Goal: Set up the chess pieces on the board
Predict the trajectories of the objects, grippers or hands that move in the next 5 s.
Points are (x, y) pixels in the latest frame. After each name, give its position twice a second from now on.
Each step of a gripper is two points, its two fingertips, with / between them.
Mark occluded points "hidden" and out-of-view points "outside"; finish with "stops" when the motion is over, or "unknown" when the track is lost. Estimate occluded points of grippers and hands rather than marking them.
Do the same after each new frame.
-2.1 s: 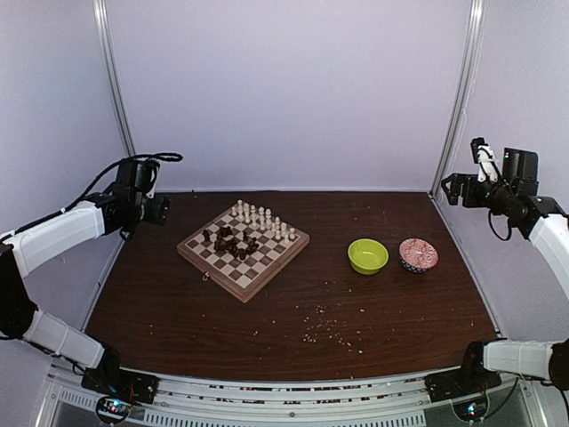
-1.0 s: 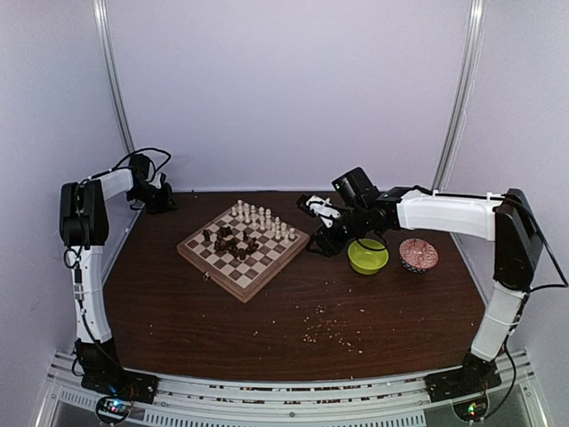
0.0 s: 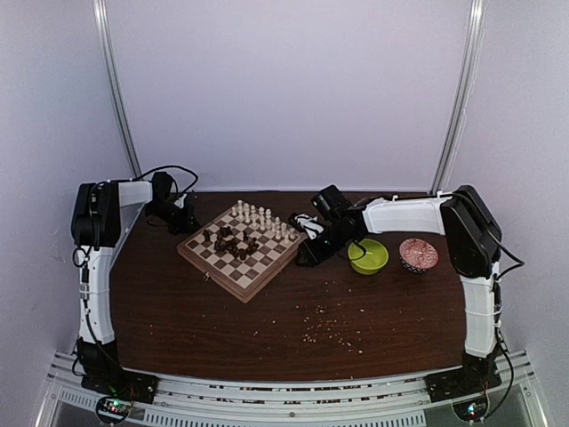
wooden chessboard: (244, 249) (252, 256) (263, 259) (269, 262) (275, 269) (281, 278) (284, 285) stops
dark chess knight: (206, 235) (219, 246) (230, 254) (235, 261) (241, 272) (246, 284) (248, 294) stops
dark chess pawn: (244, 235) (259, 241) (270, 245) (274, 248) (278, 255) (282, 264) (284, 272) stops
dark chess bishop: (243, 254) (263, 260) (277, 263) (284, 266) (291, 273) (298, 283) (300, 291) stops
dark chess pawn: (252, 241) (270, 246) (283, 248) (288, 250) (292, 256) (296, 264) (299, 272) stops
dark chess piece: (254, 246) (273, 251) (286, 253) (291, 256) (297, 262) (302, 270) (304, 278) stops
left gripper: (200, 226)/(193, 232) (211, 235)/(205, 241) (218, 244)/(214, 250) (220, 252)/(217, 259) (223, 264)/(220, 272) (225, 278)/(223, 287) (226, 291)/(224, 299) (230, 281)/(226, 290) (248, 241)/(238, 251) (267, 255)/(256, 264) (255, 279)/(244, 286)
right gripper: (296, 261)/(304, 265) (297, 267)/(304, 270) (306, 268)/(313, 272) (313, 269)/(320, 273) (321, 274)/(327, 278) (328, 282)/(334, 285) (332, 291)/(338, 294) (340, 286)/(349, 290) (366, 265)/(380, 269) (381, 250)/(396, 257) (373, 262)/(388, 268)

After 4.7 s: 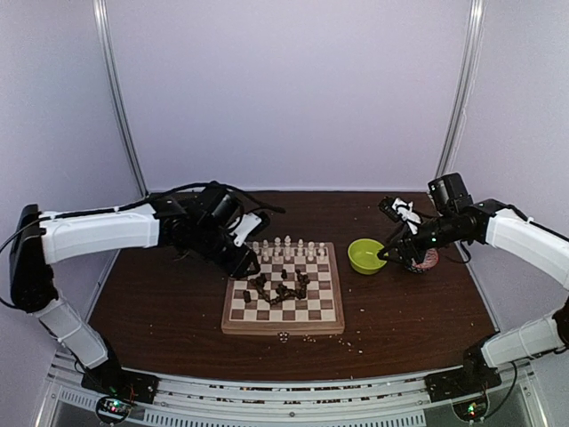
dark chess knight: (247, 296) (247, 296) (247, 296) (247, 296) (249, 296) (251, 301) (247, 309) (246, 312) stops
left gripper: (260, 269)/(249, 277) (251, 288)/(239, 294) (250, 293)/(240, 299) (252, 294)/(243, 299) (255, 296)/(247, 300) (255, 301)/(247, 304) (250, 310)/(242, 312) (249, 313)/(241, 316) (252, 314)/(244, 317) (253, 314)/(244, 317) (258, 301)/(248, 304)
right gripper: (378, 255)/(393, 262) (368, 269)/(384, 273) (367, 272)/(383, 276) stops

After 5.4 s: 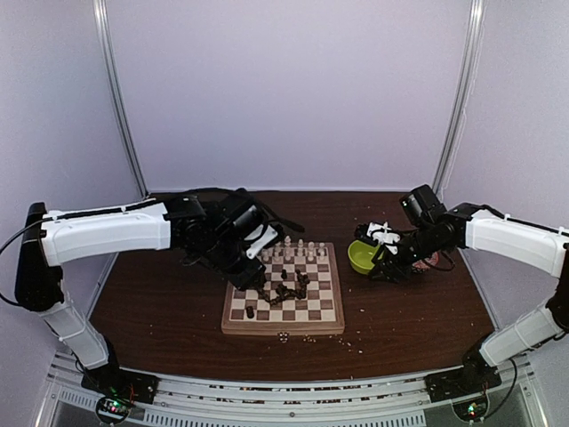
dark chess pawn: (284, 274) (284, 274) (284, 274) (284, 274) (284, 274) (284, 274) (301, 275) (332, 287) (330, 300) stops
left gripper: (264, 285)/(253, 288) (227, 211)/(218, 222) (209, 183)/(200, 199) (203, 172)/(194, 191) (209, 179)/(198, 196) (212, 181)/(201, 197) stops
right gripper: (367, 277)/(383, 280) (322, 243)/(338, 246) (294, 265)/(305, 266) (281, 274)/(290, 275) (281, 273)/(288, 275) (281, 273)/(287, 275) (298, 274)/(304, 276) (329, 286)/(335, 288) (327, 300)/(334, 301) (325, 301)/(332, 302) (328, 291)/(337, 293)

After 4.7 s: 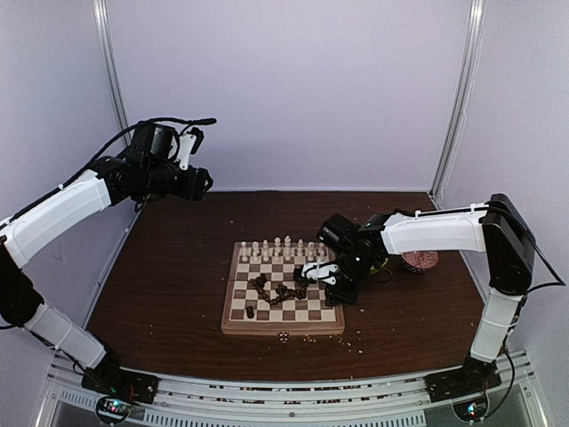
left gripper: (212, 181)/(201, 197) (215, 182)/(203, 197) (243, 210)/(229, 220) (278, 261)/(260, 270) (250, 256)/(234, 267) (237, 253)/(222, 266) (245, 257)/(233, 266) (256, 262)/(244, 270) stops
right gripper: (325, 301)/(333, 302) (329, 287)/(339, 288) (364, 268)/(376, 271) (353, 263)/(365, 266) (319, 277)/(331, 280) (297, 293)/(308, 295) (295, 294)/(305, 296) (299, 287)/(306, 292) (294, 288)/(302, 291) (290, 292)/(298, 295) (290, 290)/(296, 293)

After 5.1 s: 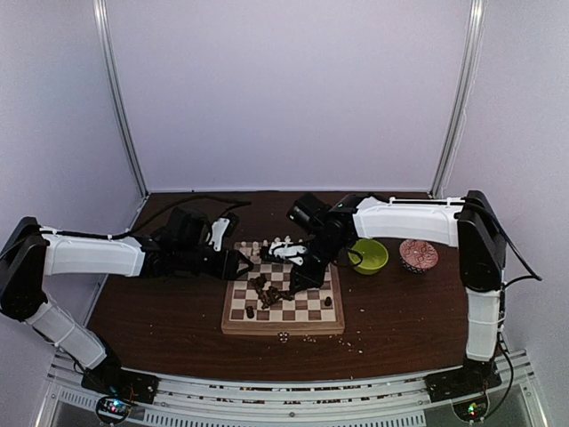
dark chess bishop: (293, 290) (295, 285) (311, 298) (317, 310) stops
left gripper: (253, 265)/(244, 272) (254, 253)/(244, 260) (256, 207)/(244, 215) (246, 203)/(234, 214) stops
right gripper: (290, 288)/(296, 292) (292, 285)/(299, 287) (309, 298)/(315, 300) (313, 310)/(321, 311) (314, 314)/(321, 316) (312, 313)/(321, 316) (308, 297)/(317, 299) (302, 279)/(311, 282) (297, 279)/(306, 283) (297, 280)/(305, 283) (295, 282)/(302, 285)

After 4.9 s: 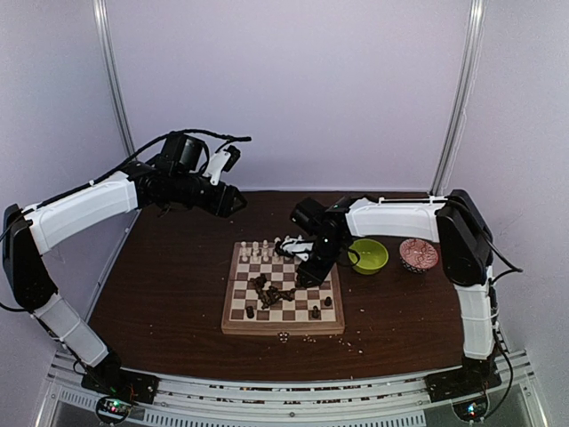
dark chess pawn: (298, 281) (293, 282) (299, 281) (306, 278) (313, 278) (305, 286) (300, 290) stops
right gripper: (295, 282)/(302, 285) (290, 282)/(298, 285) (295, 281)/(302, 284) (303, 278)/(310, 280) (310, 277)/(316, 280) (301, 285)/(309, 287) (298, 282)/(308, 286) (303, 274)/(312, 277) (309, 282)/(316, 287) (312, 281)/(319, 285) (317, 279)/(323, 284)

